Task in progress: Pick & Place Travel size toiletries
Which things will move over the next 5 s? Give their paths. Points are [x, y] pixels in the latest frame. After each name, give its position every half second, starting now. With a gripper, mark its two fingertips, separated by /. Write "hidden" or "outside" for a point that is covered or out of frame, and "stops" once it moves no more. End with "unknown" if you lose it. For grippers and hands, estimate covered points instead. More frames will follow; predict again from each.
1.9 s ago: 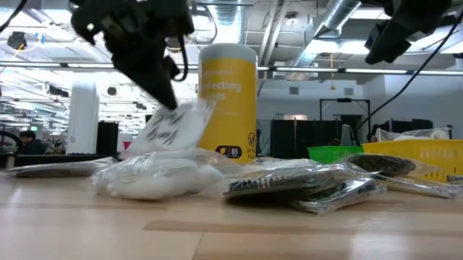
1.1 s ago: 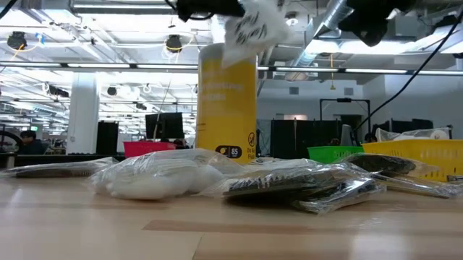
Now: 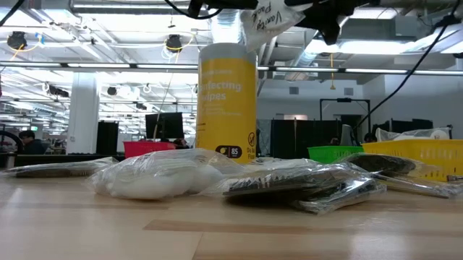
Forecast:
white vanity pack bag: [269, 17] [269, 16] [275, 21] [308, 47] [366, 88] [403, 104] [415, 117] [420, 125] [418, 131] [413, 135] [409, 138]
robot's left gripper: [255, 3]/[255, 3] [256, 2]/[256, 2] [256, 2]/outside outside outside outside outside outside outside outside outside
robot's right gripper: [283, 4]/[283, 21] [279, 12]/[279, 14] [287, 13]/[287, 13] [322, 43]/[322, 43] [378, 77]/[378, 77] [411, 91]/[411, 91] [424, 101]/[424, 101] [428, 109]/[428, 109] [429, 120]/[429, 120] [427, 118]/[426, 121] [419, 105]/[417, 112]

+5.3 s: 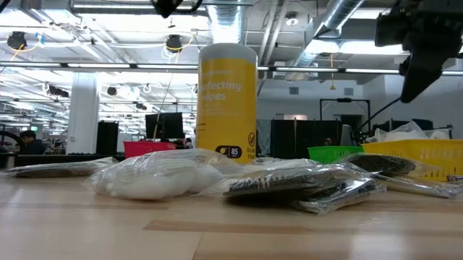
vanity pack bag with cotton balls: [163, 174] [163, 174] [163, 174] [163, 174] [166, 172] [161, 158] [177, 86] [199, 35] [218, 7] [244, 10] [261, 13]
robot's left gripper: outside [178, 68]/[173, 57] [182, 104]/[176, 93] [187, 148]/[182, 144] [191, 176]/[185, 175] [186, 176]/[185, 176] [200, 121]/[200, 121] [214, 25]/[214, 25] outside outside [255, 2]/[255, 2]
robot's right gripper: [407, 93]/[403, 104] [394, 63]/[385, 82] [386, 56]/[376, 75] [384, 57]/[375, 75] [384, 57]/[375, 76] [384, 57]/[375, 76] [384, 57]/[375, 76] [361, 44]/[352, 65] [326, 16]/[318, 39] outside/[299, 5] outside

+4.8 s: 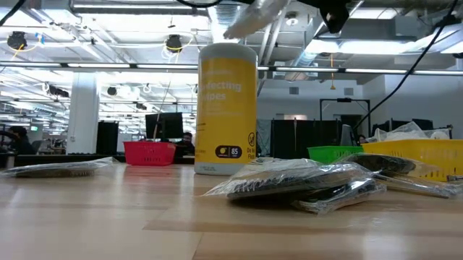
vanity pack bag with cotton balls: [259, 12] [263, 14] [262, 16] [264, 19] [281, 31] [332, 73] [372, 95] [391, 104] [399, 104] [403, 104] [408, 118]
robot's left gripper: outside [256, 0]/[256, 0] outside outside outside outside outside outside outside outside outside
robot's right gripper: outside outside/[286, 3] [276, 12]/[275, 14] [278, 15]/[278, 15] [298, 25]/[298, 25] [343, 65]/[343, 65] [380, 87]/[380, 87] [401, 97]/[401, 97] [400, 88]/[400, 88] [411, 94]/[411, 94] [418, 109]/[418, 109]

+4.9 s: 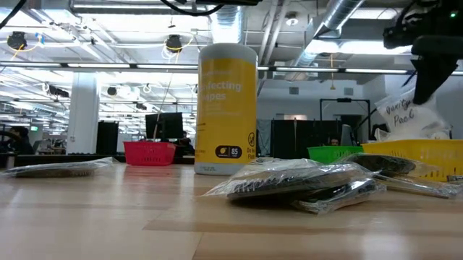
vanity pack bag with cotton balls: [408, 116] [409, 126] [408, 131] stops
robot's right gripper: [417, 105]/[417, 105] [418, 121]/[418, 121] [416, 130]/[416, 130] [414, 130]/[415, 129] [406, 96]/[403, 101] outside/[457, 101] outside outside outside outside outside

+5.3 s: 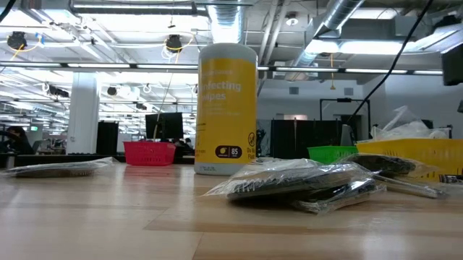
small plastic-wrapped toiletry: [456, 185] [441, 129] [396, 59] [349, 0] hidden hidden hidden hidden hidden hidden hidden
robot's left gripper: outside outside outside outside outside outside outside outside outside outside [181, 61]/[183, 61]
robot's right gripper: outside outside [388, 45]/[384, 46] outside outside outside outside outside outside outside outside/[279, 4]

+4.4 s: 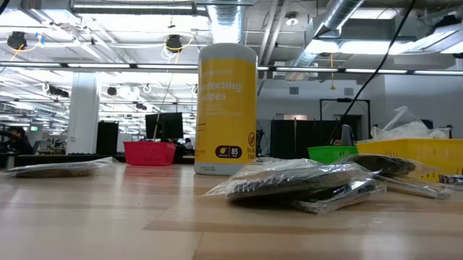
small plastic-wrapped toiletry: hidden hidden [146, 111] [147, 119] [147, 132] [148, 138] [149, 140] [150, 142] hidden hidden hidden
robot's left gripper: outside [185, 48]/[187, 47] [159, 92]/[161, 92] [148, 111]/[150, 111] [151, 123]/[153, 123] [151, 136]/[154, 136] [151, 135]/[155, 135] [148, 135]/[159, 135] [153, 124]/[163, 122] [180, 90]/[187, 84] [189, 56]/[191, 42]
robot's right gripper: outside outside [271, 11]/[275, 17] [266, 16]/[272, 22] [265, 17]/[270, 22] [264, 19]/[269, 25] [263, 21]/[268, 26] [263, 21]/[268, 26] [276, 36]/[280, 39] [357, 83]/[355, 83] [449, 140]/[439, 136]

